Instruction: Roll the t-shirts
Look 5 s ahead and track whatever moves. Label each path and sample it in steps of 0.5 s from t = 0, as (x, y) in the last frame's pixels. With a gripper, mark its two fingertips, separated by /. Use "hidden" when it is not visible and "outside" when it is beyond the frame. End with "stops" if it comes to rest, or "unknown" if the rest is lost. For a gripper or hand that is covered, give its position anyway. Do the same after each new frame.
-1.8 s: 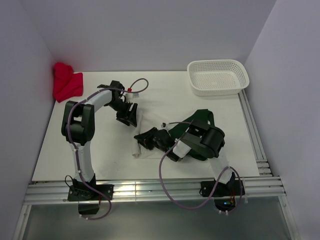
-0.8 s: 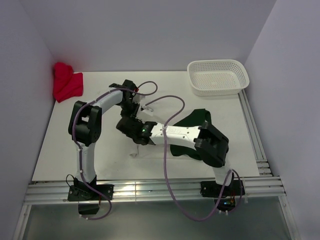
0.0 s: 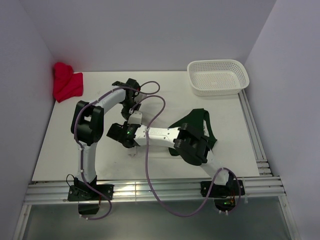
robot's left gripper: (132, 124)/(133, 124) (130, 121)/(138, 124) (127, 123)/(134, 123) (133, 126)/(134, 126) (133, 126)/(133, 126) (132, 126)/(132, 126) (133, 126)/(133, 126) (132, 125)/(135, 126) (133, 115)/(141, 117) (129, 122)/(136, 122) (136, 126)/(137, 126)
robot's right gripper: (130, 136)/(136, 137) (136, 139)/(138, 139) (135, 137)/(136, 138) (134, 136)/(135, 138) (131, 132)/(137, 135) (126, 132)/(131, 134) (127, 137)/(134, 138) (130, 139)/(136, 140) (135, 141)/(138, 142) stops

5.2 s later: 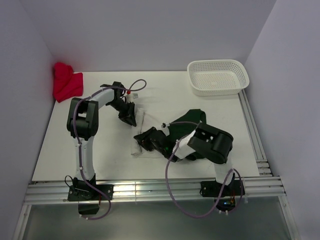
robot's left gripper: (135, 126)/(136, 126) (134, 125)/(135, 125) (135, 123)/(136, 123) (136, 125)/(137, 125) (135, 120)/(141, 123) (128, 115)/(136, 116) (135, 125)/(140, 124) stops
robot's right gripper: (135, 137)/(137, 140) (126, 130)/(132, 133) (131, 134)/(138, 135) (131, 136)/(138, 137) (137, 138)/(139, 139) (137, 137)/(139, 138) (136, 137)/(137, 138) (135, 135)/(139, 139) (128, 125)/(136, 128) (133, 130)/(140, 131) (131, 132)/(138, 133)

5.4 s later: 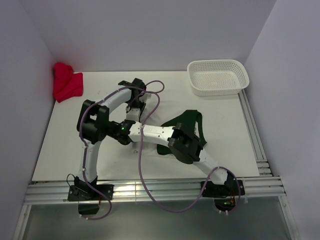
robot's left gripper: (136, 123)/(138, 124) (134, 120)/(141, 123) (131, 113)/(140, 115) (137, 125)/(144, 124) (143, 125)/(144, 125) (138, 124)/(140, 124) (137, 124)/(138, 124) (136, 124)/(137, 124) (133, 123)/(141, 125) (133, 120)/(140, 119) (140, 124)/(144, 123)
robot's right gripper: (134, 133)/(138, 133) (139, 134)/(141, 135) (142, 134)/(143, 134) (143, 135)/(143, 135) (143, 133)/(144, 136) (135, 135)/(141, 138) (134, 146)/(141, 148) (135, 148)/(137, 149) (140, 151)/(141, 151) stops

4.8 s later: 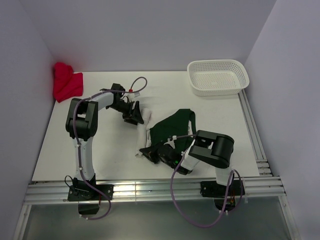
robot's left gripper: (139, 124)/(144, 123) (142, 123)/(145, 123) (141, 123)/(145, 124) (141, 123)/(144, 124) (140, 123)/(144, 124) (138, 122)/(145, 124) (134, 113)/(143, 114) (136, 123)/(144, 123) (142, 121)/(145, 121) stops
robot's right gripper: (140, 150)/(141, 151) (137, 147)/(140, 150) (130, 141)/(138, 144) (137, 133)/(143, 134) (137, 131)/(144, 132) (139, 134)/(144, 135) (142, 134)/(144, 135) (141, 133)/(142, 135) (142, 134)/(143, 136) (136, 131)/(143, 135) (141, 132)/(149, 134)

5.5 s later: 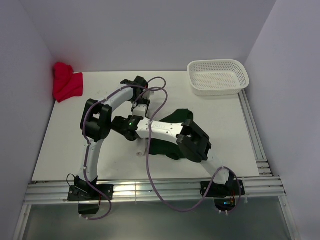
robot's left gripper: (142, 121)/(145, 121) (140, 120)/(145, 121) (137, 112)/(146, 114) (139, 122)/(146, 121) (146, 120)/(148, 120) (145, 120)/(148, 120) stops
robot's right gripper: (137, 130)/(145, 131) (141, 134)/(146, 135) (144, 135)/(147, 136) (143, 133)/(144, 134) (142, 132)/(144, 135) (140, 134)/(146, 138) (140, 145)/(147, 148) (137, 148)/(146, 151) (133, 135)/(143, 137) (138, 136)/(147, 137) (141, 141)/(150, 142)

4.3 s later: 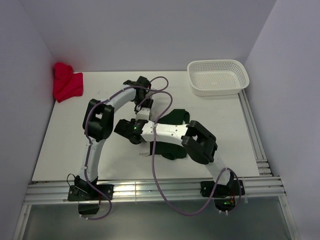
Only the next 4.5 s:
robot's left gripper: (145, 120)/(148, 120) (144, 120)/(149, 121) (142, 114)/(152, 115) (137, 113)/(146, 113) (146, 122)/(151, 122) (147, 123)/(150, 123) stops
robot's right gripper: (138, 134)/(146, 135) (140, 140)/(149, 141) (144, 142)/(151, 144) (144, 141)/(148, 144) (142, 141)/(145, 144) (142, 144)/(146, 146) (143, 149)/(147, 151) (142, 156)/(147, 157) (141, 157)/(149, 158) (137, 136)/(144, 137)

